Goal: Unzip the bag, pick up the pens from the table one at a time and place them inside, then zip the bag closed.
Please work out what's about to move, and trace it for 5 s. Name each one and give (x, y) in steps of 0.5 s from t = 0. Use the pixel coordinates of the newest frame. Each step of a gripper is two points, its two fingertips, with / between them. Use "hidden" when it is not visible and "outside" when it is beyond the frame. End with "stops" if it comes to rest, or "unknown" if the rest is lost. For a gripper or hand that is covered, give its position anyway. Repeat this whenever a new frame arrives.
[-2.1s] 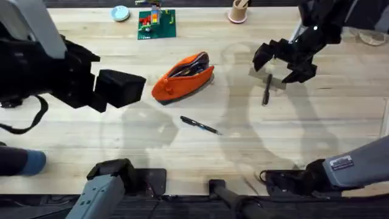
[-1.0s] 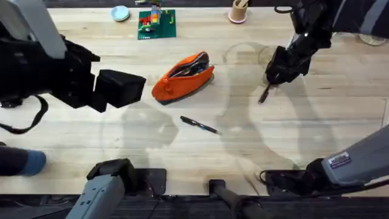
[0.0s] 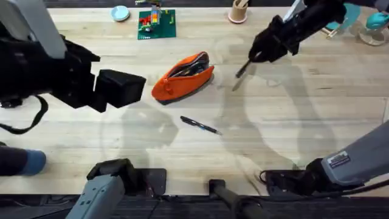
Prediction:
dark pen: (246, 66) (218, 55) (198, 52) (192, 58) (190, 58) (187, 67) (185, 72) (187, 73) hidden hidden hidden
robot's right gripper: (252, 57)/(252, 57) (232, 43)/(232, 43) (205, 40)/(206, 40) (208, 46)/(208, 46) (205, 48)/(205, 48) (204, 56)/(204, 56) (199, 66)/(199, 66) (189, 56)/(208, 75) (189, 55)/(209, 75) (190, 21)/(213, 46) outside/(220, 18)

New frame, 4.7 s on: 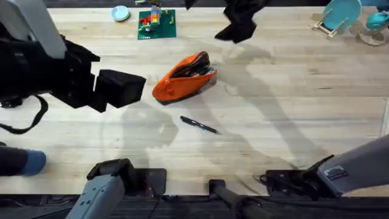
robot's right gripper: (191, 7)/(217, 34) (187, 17)/(220, 21) (204, 33)/(233, 16) (226, 80)/(249, 54) (216, 109)/(232, 82) (197, 127)/(209, 100) (196, 130)/(206, 106) (193, 139)/(203, 115) (195, 137)/(203, 115) (199, 126)/(200, 122) (199, 123)/(199, 123)

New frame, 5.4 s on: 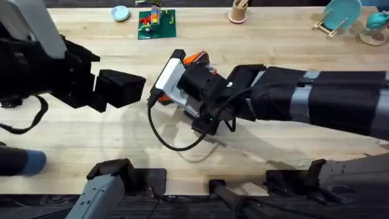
black pen with blue accent: (202, 122) (213, 105) (224, 75) (227, 41) (218, 30) (206, 38) (199, 47) (195, 56) (192, 64) (192, 69) (192, 74)
robot's right gripper: (200, 122)/(200, 122) (210, 109)/(210, 109) (222, 77)/(222, 77) (225, 37)/(225, 37) (226, 23)/(226, 23) (210, 34)/(210, 34) (200, 47)/(200, 47) (196, 58)/(196, 58) (195, 65)/(195, 65) (192, 70)/(192, 70) (193, 78)/(193, 78)

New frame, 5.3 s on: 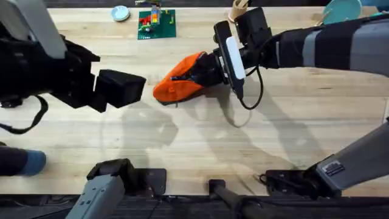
robot's left gripper: (100, 58)/(139, 77) (100, 58)/(139, 77) (100, 58)/(139, 77) (100, 58)/(139, 77) (100, 58)/(139, 77) (100, 58)/(139, 77) (103, 56)/(140, 78) (113, 52)/(145, 85) (115, 58)/(139, 94) (122, 69)/(143, 98) (129, 70)/(144, 93)
robot's right gripper: (193, 78)/(192, 77) (198, 88)/(188, 61) (194, 76)/(188, 46) (190, 63)/(190, 27) (203, 48)/(220, 21) (220, 71)/(243, 58) (221, 71)/(244, 60) (220, 71)/(244, 59) (219, 65)/(243, 54) (219, 64)/(243, 54) (205, 68)/(230, 60)

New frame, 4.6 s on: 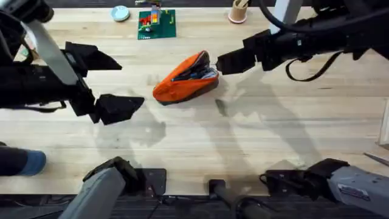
robot's right gripper: (219, 64)/(243, 54) (200, 71)/(226, 64) (184, 74)/(213, 81) (167, 89)/(196, 94) (162, 91)/(189, 95) (153, 91)/(180, 94) (151, 88)/(178, 90) (157, 87)/(176, 90) (166, 88)/(167, 88) (160, 80)/(160, 80) (157, 70)/(157, 70)

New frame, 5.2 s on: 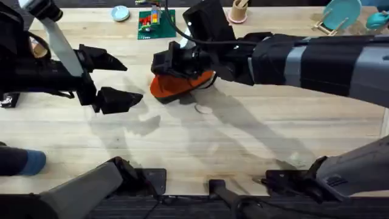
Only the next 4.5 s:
robot's left gripper: (127, 69)/(141, 92) (127, 68)/(141, 91) (128, 61)/(143, 85) (129, 68)/(143, 92) (139, 75)/(153, 98) (152, 72)/(164, 93) (164, 74)/(170, 89) (167, 80)/(167, 80) stops
robot's right gripper: (155, 69)/(155, 69) (156, 67)/(156, 67) (157, 66)/(157, 66) (157, 65)/(157, 65) (157, 65)/(157, 65) (157, 66)/(157, 66) (157, 66)/(157, 66) (157, 67)/(157, 67) (169, 63)/(169, 63) (186, 57)/(186, 57)

